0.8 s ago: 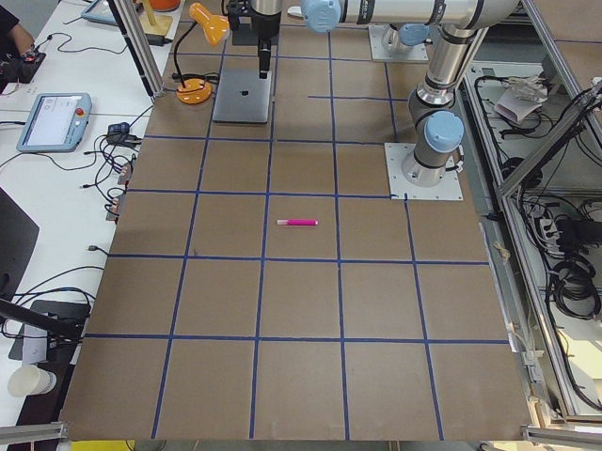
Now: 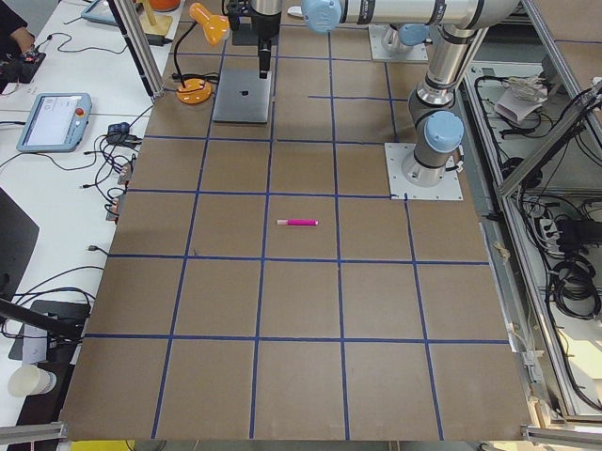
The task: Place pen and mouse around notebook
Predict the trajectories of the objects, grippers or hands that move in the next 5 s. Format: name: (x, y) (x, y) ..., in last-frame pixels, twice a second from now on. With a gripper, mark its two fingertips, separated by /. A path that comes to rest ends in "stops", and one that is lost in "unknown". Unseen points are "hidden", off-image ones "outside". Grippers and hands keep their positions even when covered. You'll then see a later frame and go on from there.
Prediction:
pink pen: (297, 223) (297, 223) (297, 223) (297, 223) (297, 223) (297, 222) (296, 221) (289, 193) (289, 156) (289, 119) (290, 97)
right gripper: (263, 78)/(263, 73) (266, 121)/(266, 116) (269, 165)/(269, 158) (275, 201)/(275, 193) (281, 232)/(281, 224) (284, 229)/(284, 222) (287, 225)/(286, 220) (284, 198)/(281, 193) (286, 161)/(283, 157) (288, 124)/(284, 121) (291, 102)/(285, 100)

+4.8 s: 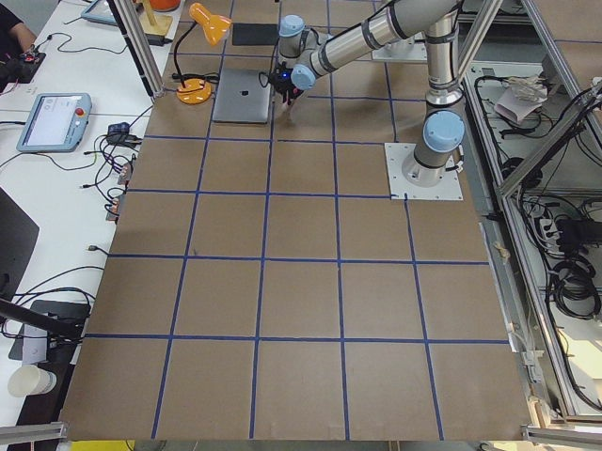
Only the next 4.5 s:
white computer mouse: hidden hidden (255, 16) (251, 23) (250, 29) stops
right gripper: (290, 102)/(284, 101) (294, 101)/(286, 98) (297, 98)/(289, 96) (296, 91)/(291, 87) (295, 83)/(293, 78) (293, 78)/(294, 72) (288, 79)/(290, 72) (282, 80)/(287, 72) stops
left gripper: outside outside (257, 22)/(255, 14) (252, 28)/(251, 21) (249, 33)/(248, 26) (250, 34)/(249, 26) (252, 33)/(251, 26) stops

